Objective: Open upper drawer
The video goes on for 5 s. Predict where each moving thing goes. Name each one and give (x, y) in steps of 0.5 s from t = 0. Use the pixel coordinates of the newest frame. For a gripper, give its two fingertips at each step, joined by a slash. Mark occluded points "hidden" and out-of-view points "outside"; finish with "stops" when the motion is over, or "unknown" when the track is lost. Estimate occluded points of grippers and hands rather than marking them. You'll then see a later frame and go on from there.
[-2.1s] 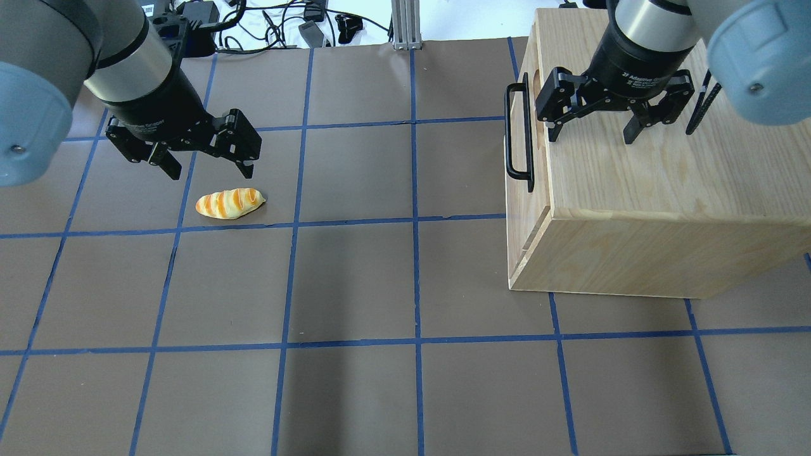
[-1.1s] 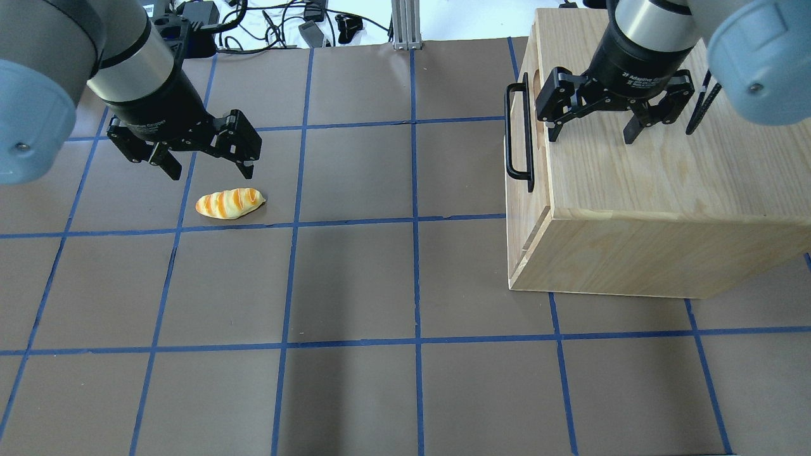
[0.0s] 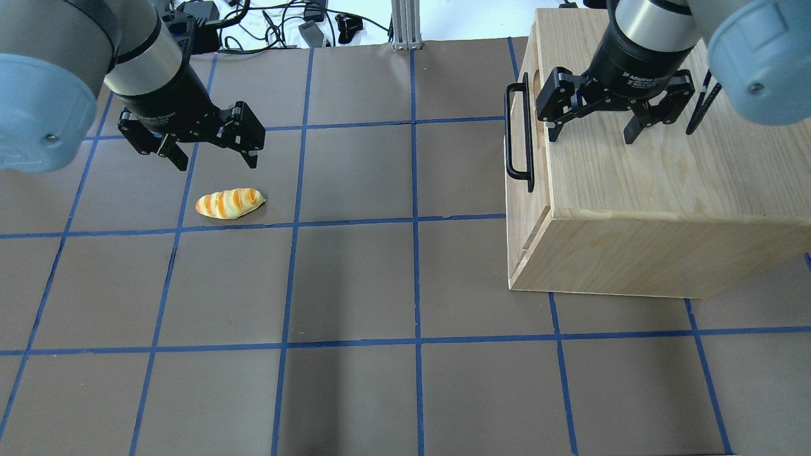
robot's left gripper: (188, 166)/(252, 163) (203, 166)/(265, 160) (260, 148)/(317, 138) (312, 136)/(367, 127) (363, 133)/(417, 118) (391, 132)/(446, 116) (411, 131)/(466, 115) (425, 132)/(480, 115) (448, 141)/(502, 125) (460, 145)/(515, 128) (461, 149)/(515, 133)

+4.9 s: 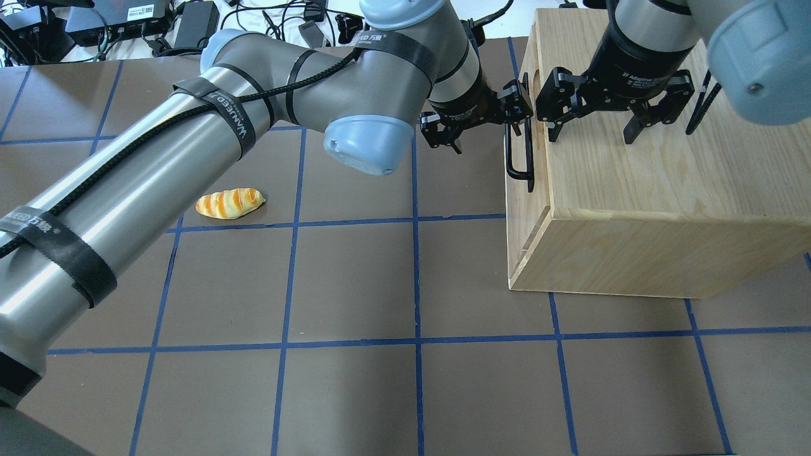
wooden upper drawer with black handle: (636, 143) (636, 143) (636, 143) (635, 143) (630, 143) (624, 143) (618, 143) (605, 142) (587, 141) (567, 141) (545, 140)
robot's left gripper: (461, 149)/(515, 133) (461, 151)/(515, 135) (460, 153)/(513, 137) (458, 152)/(511, 137) (454, 148)/(507, 133) (446, 145)/(500, 132) (437, 140)/(491, 127) (422, 134)/(475, 123) (403, 127)/(455, 115) (386, 122)/(438, 110) (374, 119)/(425, 108)

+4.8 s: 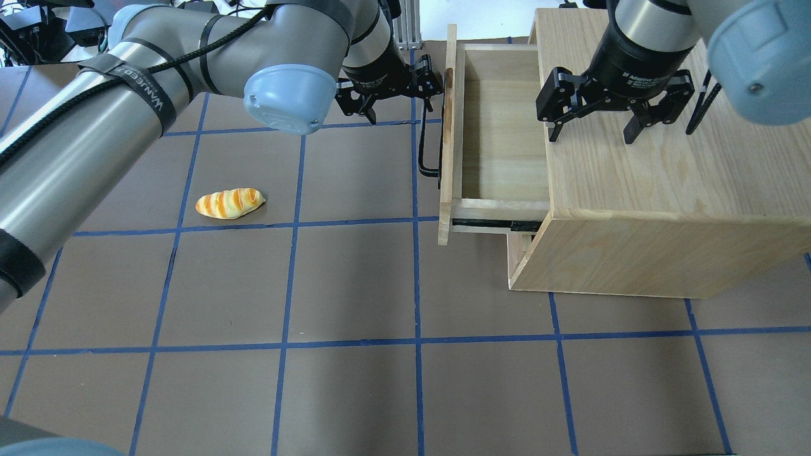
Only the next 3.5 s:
wooden upper drawer with black handle: (553, 141) (533, 139) (517, 139) (506, 138) (499, 138) stops
robot's left gripper: (376, 120)/(428, 108) (361, 117)/(412, 106) (344, 114)/(396, 103) (333, 112)/(384, 102) (325, 110)/(376, 100) (297, 99)/(353, 88) (226, 95)/(288, 87) (178, 129)/(243, 123)

